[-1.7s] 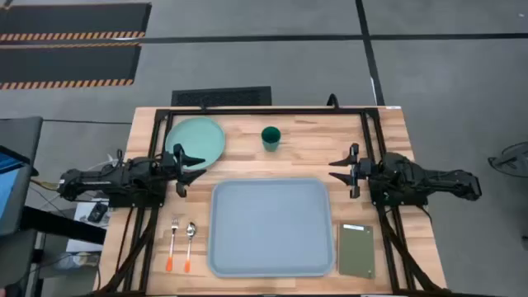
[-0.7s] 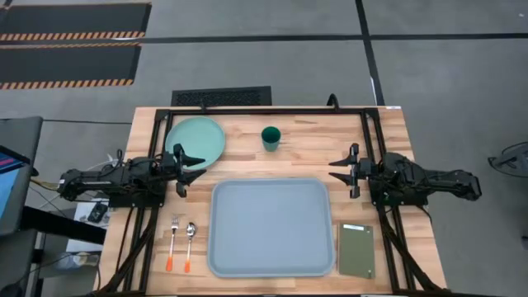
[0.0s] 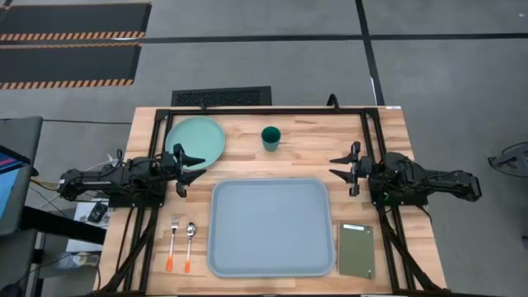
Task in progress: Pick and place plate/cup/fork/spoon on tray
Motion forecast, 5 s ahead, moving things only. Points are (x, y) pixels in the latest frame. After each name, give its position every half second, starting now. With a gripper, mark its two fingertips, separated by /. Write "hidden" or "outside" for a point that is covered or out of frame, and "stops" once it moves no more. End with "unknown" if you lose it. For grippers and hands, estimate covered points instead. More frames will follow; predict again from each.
dark green cup: (271, 139) (271, 139) (271, 139) (271, 139) (271, 139) (271, 139) (271, 139) (271, 139) (271, 140) (269, 146) (255, 163)
robot's left gripper: (206, 161)/(206, 170) (206, 161)/(206, 170) (206, 162)/(206, 170) (202, 152)/(204, 159) (201, 150)/(203, 156) (201, 157)/(199, 162) (204, 167)/(207, 172) (202, 161)/(205, 167) (199, 156)/(203, 161) stops
robot's right gripper: (329, 170)/(330, 161) (332, 171)/(330, 166) (335, 153)/(334, 149) (351, 138)/(350, 132) (316, 137)/(318, 130) (292, 141)/(298, 137) (280, 141)/(287, 137) (276, 134)/(286, 130) (274, 138)/(283, 134) (276, 137)/(277, 136) (260, 156)/(260, 155)

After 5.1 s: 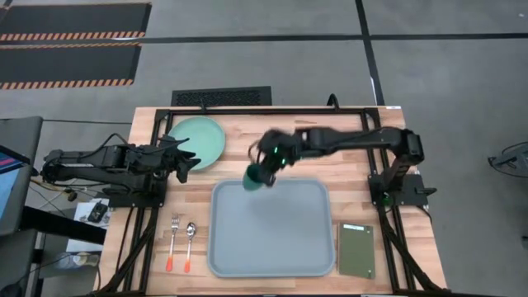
dark green cup: (254, 177) (237, 197) (235, 193) (233, 189) (233, 190) (232, 191) (228, 192) stops
robot's left gripper: (196, 154)/(201, 160) (196, 154)/(201, 160) (196, 155)/(201, 160) (195, 153)/(200, 159) (195, 153)/(200, 159) (195, 153)/(200, 159) (194, 154)/(199, 159) (184, 152)/(191, 157) (194, 161)/(201, 170) stops
robot's right gripper: (258, 167)/(258, 167) (239, 187)/(239, 187) (235, 182)/(235, 182) (235, 180)/(235, 180) (235, 182)/(235, 181) (233, 184)/(236, 180) (225, 190)/(230, 182) (229, 181)/(233, 173) (268, 162)/(271, 153) (300, 153)/(305, 143) (299, 157)/(304, 147)

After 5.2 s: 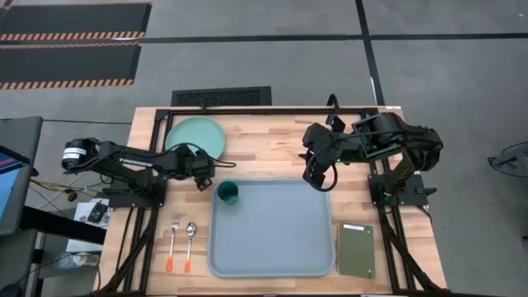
mint green plate: (195, 143) (195, 143) (195, 143) (194, 139) (193, 134) (200, 127) (215, 117) (227, 121) (233, 120) stops
robot's left gripper: (197, 160)/(205, 171) (196, 163)/(203, 174) (197, 166)/(199, 169) (199, 165)/(199, 165) (202, 159)/(202, 160) (207, 155)/(207, 155) (216, 150)/(216, 151) (218, 155)/(218, 155) (218, 149)/(218, 149) stops
robot's right gripper: (299, 157)/(304, 147) (299, 157)/(304, 147) (301, 166)/(305, 155) (301, 170)/(306, 159) (301, 167)/(306, 156) (300, 152)/(307, 141) (304, 118)/(313, 111) (293, 109)/(303, 104) (269, 113)/(278, 107) (276, 108)/(285, 102) (264, 108)/(277, 99)

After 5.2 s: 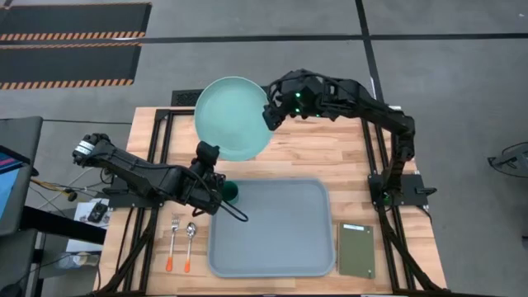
mint green plate: (234, 119) (239, 117) (243, 115) (249, 130) (255, 172) (262, 214) (250, 242) (248, 243) (244, 239) stops
robot's left gripper: (218, 147)/(218, 147) (219, 147)/(219, 147) (224, 150)/(224, 154) (224, 151)/(227, 162) (201, 141)/(208, 151) (181, 133)/(187, 141) stops
robot's right gripper: (263, 107)/(276, 98) (267, 104)/(269, 103) (269, 104)/(270, 104) (294, 85)/(294, 85) (326, 123)/(326, 123) (299, 195)/(300, 195) (279, 227)/(280, 227) (273, 228)/(274, 228) (269, 221)/(269, 221) stops

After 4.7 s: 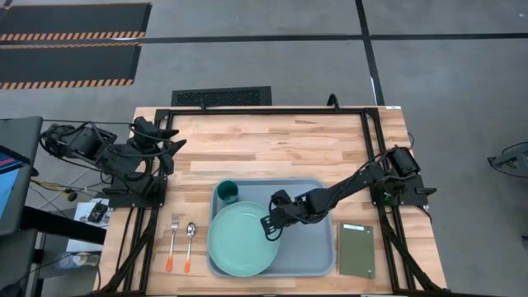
robot's left gripper: (179, 131)/(186, 140) (180, 131)/(186, 140) (180, 131)/(186, 140) (180, 131)/(186, 140) (180, 131)/(186, 140) (179, 135)/(186, 144) (180, 150)/(186, 158) (179, 196)/(186, 202) (175, 231)/(183, 236) (168, 240)/(177, 244) (176, 241)/(176, 242)
robot's right gripper: (268, 222)/(269, 221) (268, 221)/(269, 220) (266, 222)/(267, 222) (265, 223)/(269, 221) (263, 223)/(271, 219) (262, 221)/(271, 217) (277, 202)/(287, 196) (317, 184)/(328, 180) (317, 192)/(328, 186) stops

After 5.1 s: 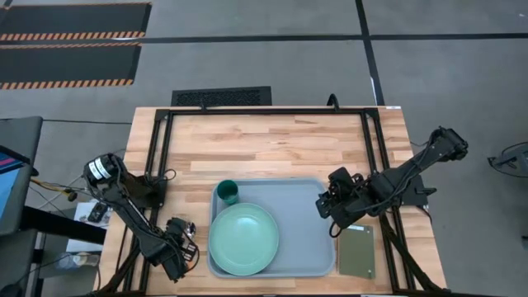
fork with orange handle: hidden (179, 236) (195, 228) (210, 224) (225, 206) (229, 198) (233, 195) (236, 193) (238, 191) (240, 189) (264, 178)
robot's left gripper: (176, 241)/(176, 241) (180, 235)/(180, 235) (202, 223)/(202, 223) (218, 218)/(218, 218) (234, 199)/(234, 199) (236, 191)/(236, 191) (241, 189)/(241, 189) (242, 187)/(242, 187) (243, 187)/(243, 187) (243, 187)/(244, 189) (241, 196)/(249, 209)
robot's right gripper: (318, 195)/(328, 189) (314, 195)/(325, 188) (298, 195)/(308, 188) (268, 194)/(277, 185) (250, 191)/(257, 179) (251, 185)/(260, 174) (250, 182)/(259, 171) (250, 174)/(258, 165) (252, 168)/(255, 164) (253, 167)/(253, 167) (274, 150)/(274, 150)

